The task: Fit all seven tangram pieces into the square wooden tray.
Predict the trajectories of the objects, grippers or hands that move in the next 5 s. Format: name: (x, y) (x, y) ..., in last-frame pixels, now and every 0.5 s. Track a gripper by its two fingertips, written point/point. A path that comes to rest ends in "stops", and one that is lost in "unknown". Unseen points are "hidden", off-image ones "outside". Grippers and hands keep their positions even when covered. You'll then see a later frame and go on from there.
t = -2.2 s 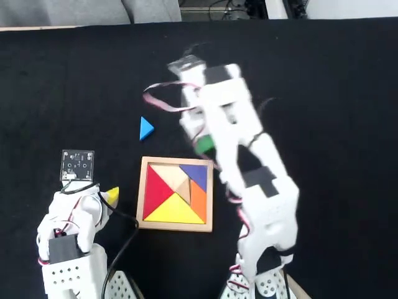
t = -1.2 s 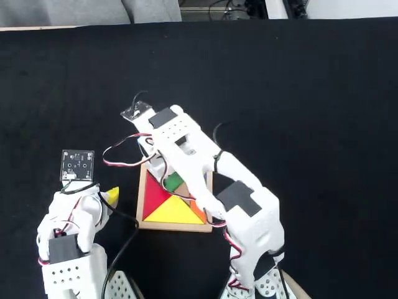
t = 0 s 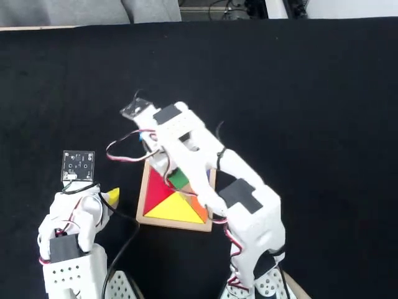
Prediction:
small blue triangle piece: (146, 128) (146, 128) (146, 128) (146, 128) (146, 128) (146, 128) (143, 130) (139, 140) (137, 146) stops
left gripper: (119, 189)/(93, 192) (128, 158)/(93, 164) (144, 131)/(107, 136) (159, 121)/(129, 121) (158, 126)/(132, 125) (159, 128)/(136, 127) (155, 130)/(137, 126) (151, 137)/(133, 132) (142, 151)/(131, 137) (139, 162)/(133, 141) (139, 159)/(134, 143)
right gripper: (169, 182)/(187, 171) (200, 155)/(222, 150) (224, 138)/(248, 136) (231, 134)/(255, 135) (231, 134)/(255, 135) (231, 134)/(255, 135) (229, 136)/(254, 136) stops

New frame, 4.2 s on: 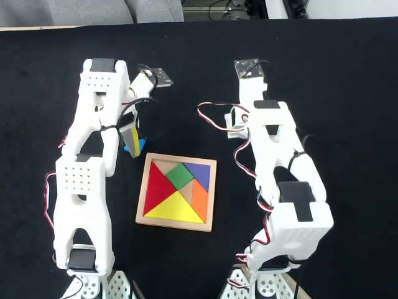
small blue triangle piece: (136, 146) (134, 147) (134, 146) hidden hidden (174, 169) (173, 166) (172, 163) (171, 161) (168, 164) (165, 167)
left gripper: (136, 157)/(130, 138) (141, 165)/(134, 143) (138, 155)/(134, 143) (154, 146)/(151, 136) (169, 179)/(168, 166) (167, 182)/(167, 164) (163, 177)/(163, 162) (159, 172)/(159, 160) (155, 168)/(155, 158) (167, 164)/(160, 159) (176, 160)/(162, 158)
right gripper: (229, 137)/(254, 137) (229, 137)/(254, 137) (229, 137)/(254, 137) (231, 137)/(255, 137) (251, 133)/(274, 135) (252, 128)/(276, 131) stops

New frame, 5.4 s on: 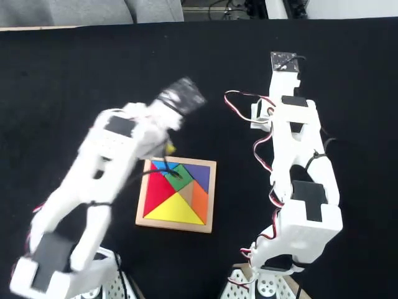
small blue triangle piece: (165, 167) (165, 167) (162, 168) (156, 169) stops
left gripper: (173, 150)/(158, 148) (89, 162)/(77, 164) (86, 184)/(79, 186) (73, 167)/(67, 169) (54, 131)/(48, 133) (73, 161)/(68, 162) (89, 186)/(84, 187) (92, 190)/(86, 191) stops
right gripper: (252, 128)/(276, 131) (239, 161)/(252, 157) (213, 177)/(223, 172) (225, 149)/(236, 145) (252, 121)/(261, 120) (261, 135)/(269, 134) (268, 151)/(275, 150) (265, 174)/(273, 174) (264, 184)/(272, 183) stops

